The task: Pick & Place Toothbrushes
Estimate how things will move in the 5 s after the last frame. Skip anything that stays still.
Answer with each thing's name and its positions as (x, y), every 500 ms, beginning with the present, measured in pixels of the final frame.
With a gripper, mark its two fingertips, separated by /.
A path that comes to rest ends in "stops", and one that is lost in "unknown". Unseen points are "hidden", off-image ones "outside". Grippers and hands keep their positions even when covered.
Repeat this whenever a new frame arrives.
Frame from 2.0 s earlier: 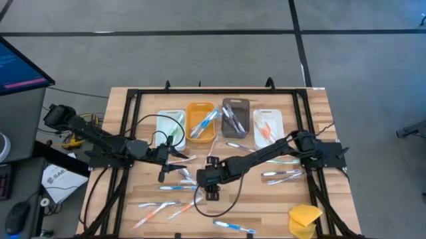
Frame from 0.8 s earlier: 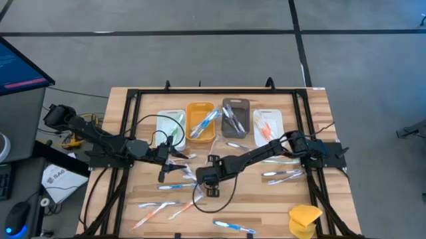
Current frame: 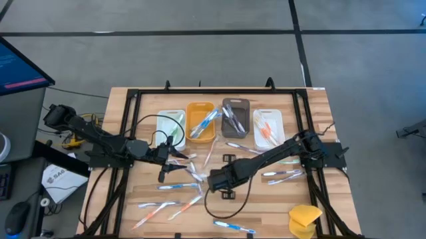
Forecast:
orange wrapped toothbrush: (218, 178) (239, 158) (260, 138) (268, 129) stops
robot's right gripper: (224, 178)/(224, 177) (256, 165)/(256, 163) (267, 143)/(268, 142) (278, 133)/(280, 131) (273, 134)/(275, 132) (271, 136)/(272, 135) stops

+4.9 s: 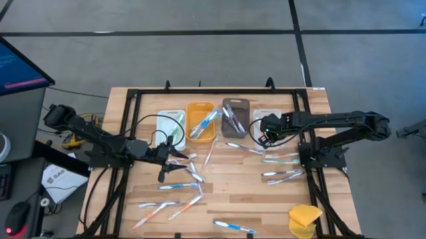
robot's left gripper: (189, 159)/(187, 166) (189, 159)/(187, 166) (189, 159)/(187, 166) (189, 159)/(187, 166) (189, 159)/(187, 166) (189, 159)/(187, 166) (189, 159)/(187, 166) (189, 159)/(187, 166) (187, 159)/(186, 167) (186, 162)/(185, 169) (184, 170)/(181, 177)
robot's right gripper: (270, 136)/(271, 135) (269, 135)/(273, 133) (269, 132)/(274, 129) (266, 129)/(271, 126) (264, 133)/(268, 130) (264, 128)/(269, 125) (261, 134)/(264, 130) (250, 155)/(252, 150) (237, 166)/(238, 160) (236, 165)/(237, 159) (233, 166)/(233, 159)

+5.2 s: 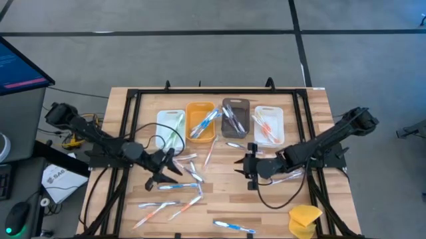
robot's left gripper: (182, 176)/(178, 183) (188, 197)/(183, 205) (192, 197)/(189, 204) (183, 190)/(182, 196) (182, 186)/(181, 192) (182, 183)/(181, 192) (179, 179)/(178, 188) (178, 180)/(178, 184) (177, 183)/(177, 184) (178, 186)/(178, 186) (180, 182)/(180, 182)
robot's right gripper: (234, 169)/(234, 163) (229, 165)/(229, 159) (225, 167)/(224, 161) stops

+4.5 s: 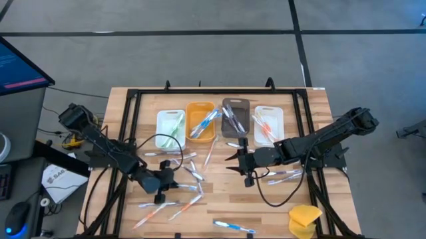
blue wrapped toothbrush: (177, 185) (179, 182) (181, 180) (183, 177) (184, 173) (183, 167) (183, 163) (183, 162) (183, 160) (185, 156) (187, 152)
robot's left gripper: (178, 186)/(178, 186) (180, 182)/(180, 182) (184, 182)/(184, 183) (186, 177)/(186, 178) (187, 172)/(187, 172) (188, 166)/(188, 166) (187, 161)/(188, 162) (187, 159)/(187, 160) (187, 158)/(187, 158) (188, 153)/(188, 154) (191, 149)/(191, 149)

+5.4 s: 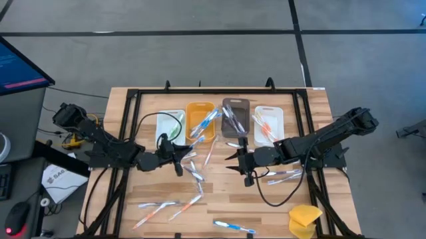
blue wrapped toothbrush: (189, 149) (191, 145) (193, 138) (194, 129) (195, 121) (200, 117) (205, 115) (205, 116) (203, 117) stops
robot's left gripper: (192, 147)/(192, 147) (194, 143)/(194, 143) (195, 137)/(196, 137) (197, 128)/(197, 128) (197, 120)/(198, 121) (200, 113)/(200, 114) (206, 112)/(206, 112) (207, 116)/(207, 116) (204, 116)/(204, 117) stops

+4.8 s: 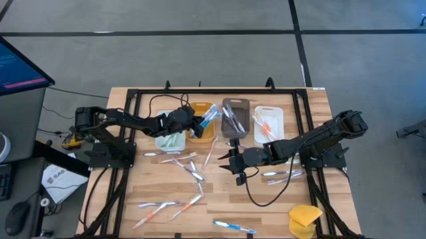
robot's left gripper: (203, 118)/(204, 118) (203, 118)/(204, 118) (202, 120)/(204, 122) (202, 118)/(205, 120) (203, 114)/(207, 118) (205, 159)/(203, 166) (193, 187)/(190, 194) (191, 192)/(189, 198) (191, 200)/(189, 206) (193, 194)/(192, 204) (194, 193)/(192, 203)
robot's right gripper: (219, 166)/(218, 160) (219, 166)/(218, 160) (219, 166)/(218, 160) (220, 166)/(219, 160) (220, 166)/(219, 160) (223, 172)/(222, 166) (224, 175)/(222, 168) (224, 174)/(222, 168) (221, 166)/(219, 160) (221, 167)/(220, 161) (221, 170)/(220, 163)

